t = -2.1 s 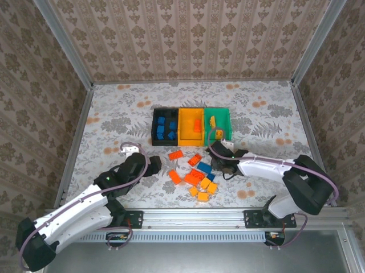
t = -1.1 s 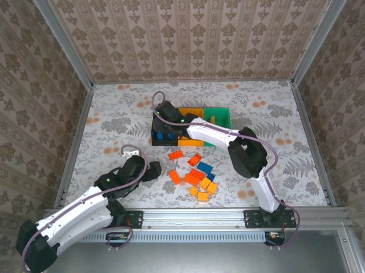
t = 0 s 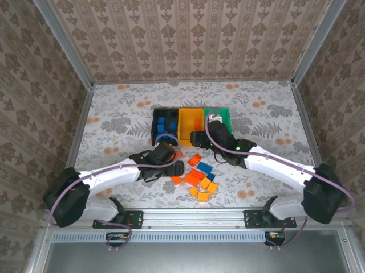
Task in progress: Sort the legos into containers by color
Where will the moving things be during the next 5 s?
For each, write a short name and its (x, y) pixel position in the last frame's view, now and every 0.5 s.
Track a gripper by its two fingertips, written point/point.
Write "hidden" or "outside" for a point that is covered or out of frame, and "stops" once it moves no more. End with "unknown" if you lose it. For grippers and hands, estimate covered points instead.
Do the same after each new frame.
long orange brick: (175, 177) (173, 179) (172, 181) (170, 182) (173, 173) (185, 144) (192, 125) (190, 135) stops
long blue brick: (204, 167) (204, 167) (204, 167) (204, 167) (204, 167) (204, 167) (204, 167) (204, 167) (205, 164) (218, 164) (219, 166)
robot's left gripper: (163, 168)/(180, 168) (174, 172)/(187, 172) (170, 175)/(183, 177) (162, 176)/(176, 180) (166, 178)/(173, 180) (187, 128)/(193, 129) (189, 120)/(199, 121) (188, 119)/(208, 123) (161, 150)/(182, 153) (151, 155)/(171, 154) (150, 156)/(169, 155)
robot's right gripper: (194, 134)/(209, 134) (209, 136)/(224, 138) (213, 137)/(228, 139) (214, 137)/(229, 139) (217, 135)/(232, 137) (221, 139)/(236, 143) (222, 142)/(237, 145) (209, 163)/(223, 162) (206, 162)/(220, 161) (214, 159)/(230, 159) (213, 162)/(223, 160)

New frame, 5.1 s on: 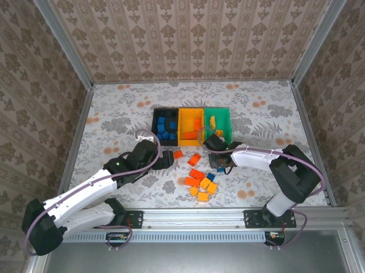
long blue brick: (220, 166) hidden (166, 126) (169, 124) (172, 123) (172, 123) (172, 123) hidden hidden hidden (172, 123)
long orange brick: (194, 160) (194, 160) (194, 160) (194, 160) (194, 160) hidden hidden hidden (189, 131) stops
robot's left gripper: (149, 156)/(169, 155) (145, 160)/(165, 158) (142, 164)/(161, 162) (145, 166)/(165, 165) (176, 153)/(192, 159) (188, 155)/(200, 161) (191, 158)/(196, 161) (186, 126)/(193, 128) (188, 120)/(201, 122) (187, 121)/(207, 125) (169, 148)/(189, 151)
robot's right gripper: (215, 161)/(222, 160) (198, 144)/(204, 142) (161, 118)/(166, 117) (161, 114)/(174, 113) (197, 128)/(212, 129) (225, 135)/(240, 138) (233, 134)/(248, 138) (234, 135)/(249, 140) (227, 142)/(242, 146) (207, 172)/(221, 169) (206, 189)/(218, 184)

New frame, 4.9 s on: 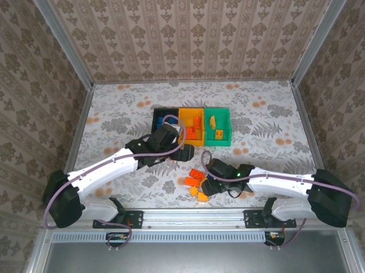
long orange brick: (197, 175) (197, 175) (197, 175) (197, 175) (197, 175) (197, 175) (192, 173) (186, 172) hidden hidden hidden
robot's left gripper: (171, 147)/(190, 150) (166, 147)/(186, 150) (156, 149)/(176, 151) (155, 157)/(175, 159) (167, 161)/(185, 166) (184, 166)/(197, 173) (177, 165)/(187, 168) (156, 154)/(176, 157) (135, 159)/(156, 158) (137, 161)/(157, 160) (136, 162)/(156, 161)
robot's right gripper: (206, 188)/(219, 183) (212, 184)/(221, 182) (215, 156)/(224, 154) (211, 127)/(220, 128) (209, 125)/(224, 127) (222, 145)/(237, 147) (219, 148)/(234, 150) (189, 163)/(202, 157) (182, 170)/(190, 164) (181, 164)/(193, 158) (175, 151)/(190, 152)

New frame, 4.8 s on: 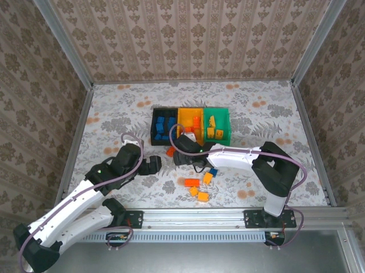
long orange brick: hidden hidden hidden hidden (205, 167) (205, 168) (203, 168) hidden hidden (188, 123) (188, 121)
robot's left gripper: (137, 161)/(157, 160) (136, 163)/(156, 162) (137, 165)/(157, 164) (138, 166)/(158, 165) (139, 166)/(158, 165) (138, 167)/(157, 166) (137, 167)/(157, 165) (138, 167)/(157, 166) (139, 167)/(159, 165) (145, 167)/(163, 166) (166, 164)/(183, 169)
robot's right gripper: (178, 157)/(193, 154) (172, 148)/(186, 152) (180, 149)/(189, 153) (196, 156)/(203, 159) (199, 155)/(212, 158) (195, 160)/(215, 158) (197, 167)/(214, 161) (197, 166)/(208, 162) (185, 130)/(197, 128) (180, 114)/(195, 114) (193, 119)/(212, 121)

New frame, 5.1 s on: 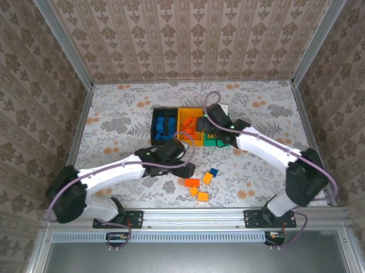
square yellow brick: (208, 178) hidden hidden hidden hidden (220, 123) stops
small blue brick: (213, 172) hidden (213, 172) (213, 172) (213, 172) (213, 172) (211, 173) (203, 176) (203, 176) hidden hidden
robot's left gripper: (175, 163)/(191, 169) (201, 169)/(212, 177) (202, 177)/(206, 180) (205, 137)/(212, 140) (209, 120)/(223, 125) (205, 137)/(222, 145) (206, 162)/(219, 170) (206, 167)/(217, 175) (201, 169)/(213, 179) (197, 172)/(207, 181) (201, 173)/(206, 178)
robot's right gripper: (202, 123)/(221, 126) (232, 134)/(252, 142) (238, 134)/(257, 142) (239, 144)/(259, 153) (239, 149)/(258, 157) (240, 149)/(258, 158) (241, 149)/(259, 157) stops

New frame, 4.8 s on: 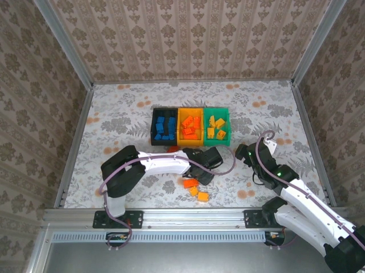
square yellow brick: (203, 197) (203, 197) (203, 197) (203, 197) (203, 197) (203, 197) hidden hidden hidden hidden (220, 130)
robot's left gripper: (200, 173)/(207, 179) (196, 166)/(201, 170) (160, 127)/(167, 127) (157, 120)/(172, 119) (152, 122)/(172, 122) (144, 136)/(164, 134) (142, 136)/(162, 134) (143, 136)/(162, 134) (145, 143)/(164, 141) (142, 148)/(161, 145) (137, 148)/(156, 144)
robot's right gripper: (242, 149)/(261, 158) (243, 148)/(261, 158) (243, 149)/(261, 159) (240, 150)/(259, 159) (205, 175)/(223, 169) (196, 200)/(209, 186) (200, 198)/(208, 189) (207, 181)/(213, 177) (215, 127)/(222, 127) (209, 115)/(222, 117) (191, 159)/(208, 153)

